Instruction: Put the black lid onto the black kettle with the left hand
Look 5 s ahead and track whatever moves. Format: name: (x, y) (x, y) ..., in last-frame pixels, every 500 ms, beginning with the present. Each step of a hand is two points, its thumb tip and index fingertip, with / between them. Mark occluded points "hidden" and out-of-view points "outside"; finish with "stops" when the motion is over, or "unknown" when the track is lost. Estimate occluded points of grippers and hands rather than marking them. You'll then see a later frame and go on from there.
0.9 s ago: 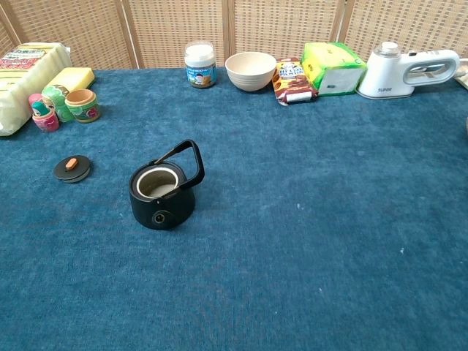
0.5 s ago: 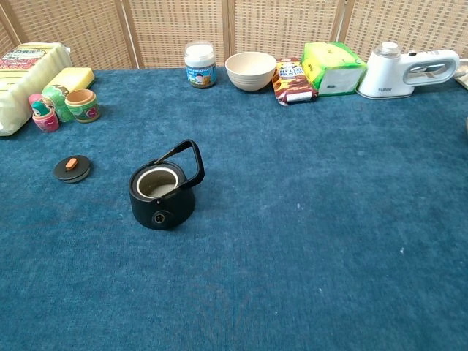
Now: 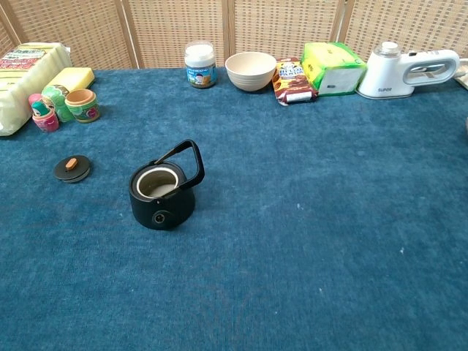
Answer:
black lid with wooden knob: (72, 169) (72, 169) (72, 169) (72, 169) (71, 169) (68, 171) (68, 167) (73, 151) (106, 157) (135, 167) (146, 169)
left robot hand: outside (5, 150)/(48, 96) (39, 168)/(81, 121) (49, 182)/(89, 139) (52, 187)/(86, 150) (50, 186)/(83, 158) (51, 180)/(83, 153) (56, 166)/(88, 136) (87, 173)/(124, 141) (115, 183)/(153, 151) (127, 184)/(164, 154)

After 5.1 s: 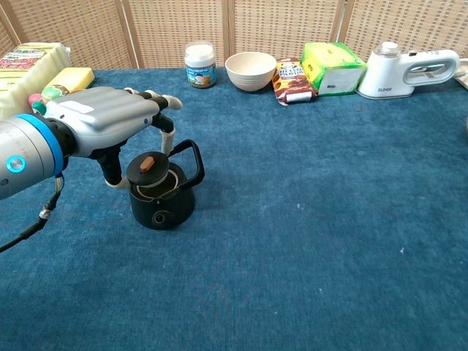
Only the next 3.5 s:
black lid with wooden knob: (148, 170) (150, 175) (155, 180) stops
left robot hand: (129, 184)/(166, 154) (130, 190)/(167, 159) (130, 194)/(172, 153) (139, 168)/(185, 112) (139, 172)/(182, 119) (134, 178)/(178, 127) (88, 137)/(138, 47) outside

